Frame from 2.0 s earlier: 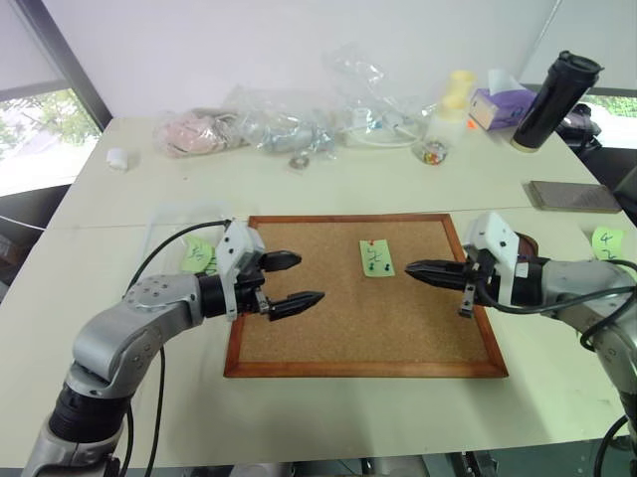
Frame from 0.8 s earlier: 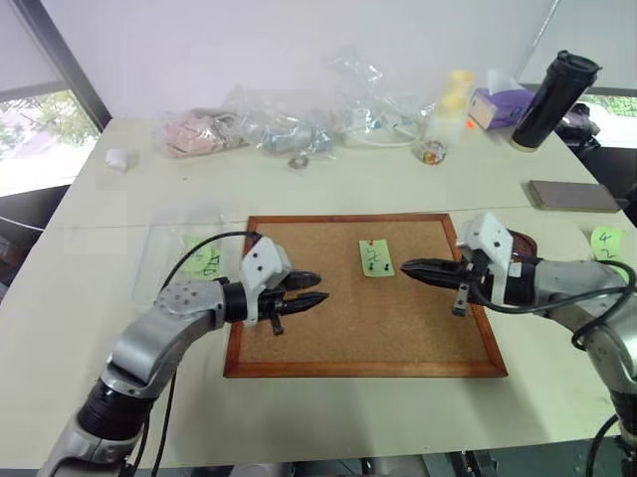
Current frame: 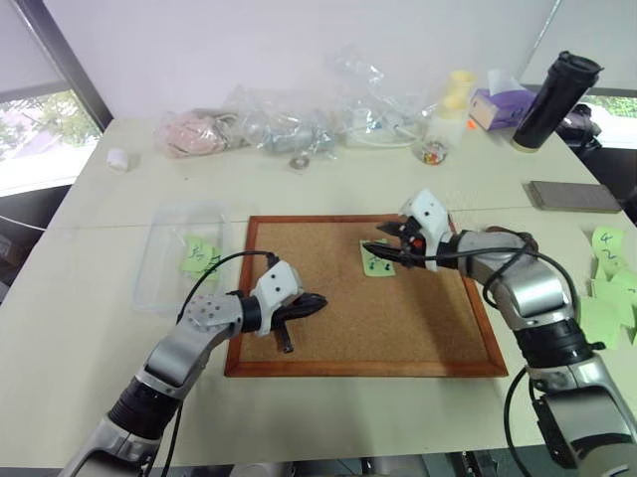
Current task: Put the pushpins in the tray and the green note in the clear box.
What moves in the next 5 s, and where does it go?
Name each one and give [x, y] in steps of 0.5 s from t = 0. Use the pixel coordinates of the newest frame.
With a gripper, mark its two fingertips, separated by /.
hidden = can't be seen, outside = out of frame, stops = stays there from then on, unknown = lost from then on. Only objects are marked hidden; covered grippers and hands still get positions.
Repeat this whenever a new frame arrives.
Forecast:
red pushpin: [371, 242] [371, 242] hidden hidden hidden hidden hidden hidden hidden [504, 242] [504, 242]
right gripper: [362, 244]/[376, 227] [360, 249]/[373, 236] [374, 232]/[378, 229] [435, 200]/[439, 197] [516, 232]/[520, 230] [501, 234]/[505, 232] [492, 243]/[496, 241] [485, 238]/[511, 234] [406, 239]/[426, 223] [379, 269]/[391, 255] [377, 276]/[385, 263]

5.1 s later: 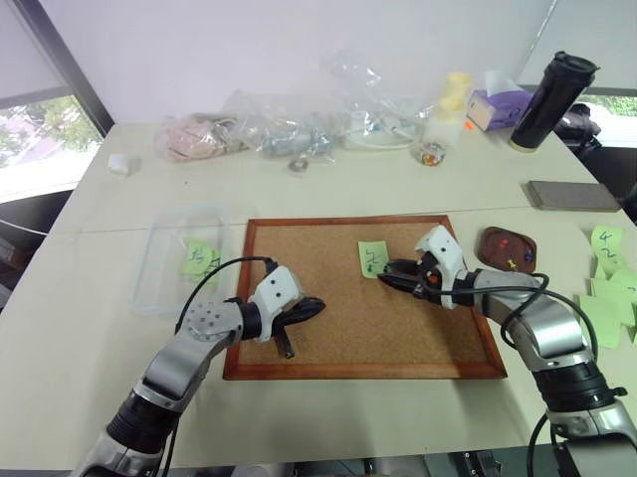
blue pushpin: [387, 267] hidden hidden hidden hidden hidden hidden hidden [532, 250] stops
right gripper: [377, 276]/[385, 263] [382, 269]/[385, 266] [419, 223]/[423, 220] [475, 226]/[479, 223] [515, 244]/[519, 242] [512, 246]/[518, 243] [501, 242]/[515, 240] [449, 250]/[461, 246] [387, 269]/[396, 258] [361, 275]/[367, 265] [365, 265]/[369, 261]

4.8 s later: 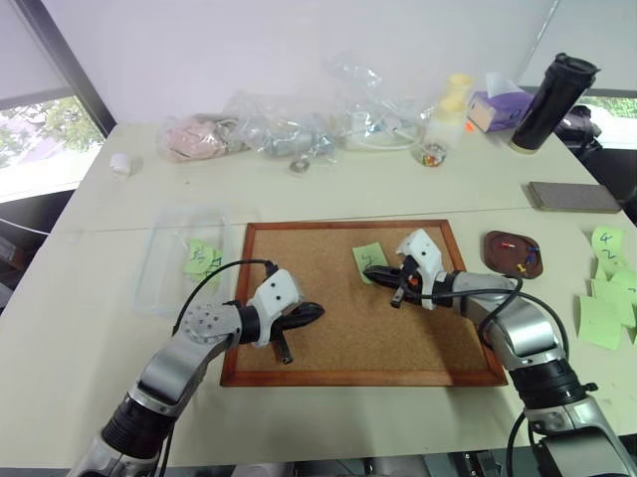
green paper note: [371, 262] [378, 248] [369, 255] [362, 255] [358, 258] [353, 260] stops
left gripper: [324, 311]/[321, 307] [324, 311]/[321, 307] [344, 268]/[330, 258] [356, 247]/[339, 240] [354, 242]/[342, 238] [351, 237]/[345, 236] stops
right gripper: [362, 272]/[366, 268] [370, 253]/[373, 249] [363, 264]/[366, 260] [376, 259]/[379, 254] [416, 240]/[420, 236] [457, 221]/[461, 218] [491, 240]/[496, 237] [499, 251]/[523, 246] [502, 238]/[540, 234] [502, 243]/[541, 238] [497, 252]/[536, 245]

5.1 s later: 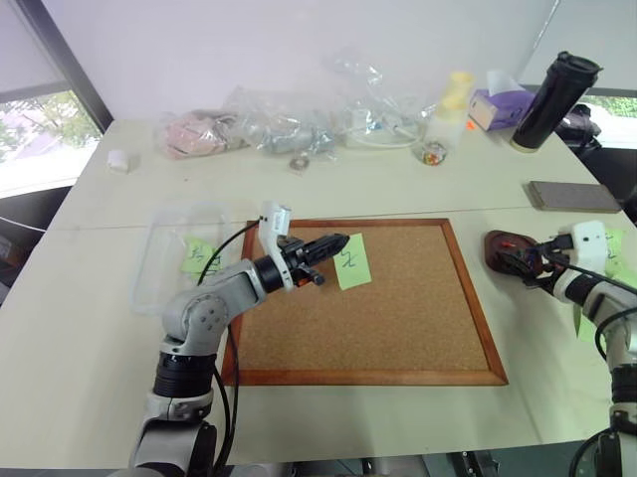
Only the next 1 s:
green paper note: [351, 261] [340, 255] [194, 197]
left gripper: [349, 236]/[344, 236] [341, 231]/[336, 230] [189, 172]/[184, 170]
right gripper: [497, 252]/[535, 245] [437, 237]/[465, 212] [360, 278]/[374, 236]

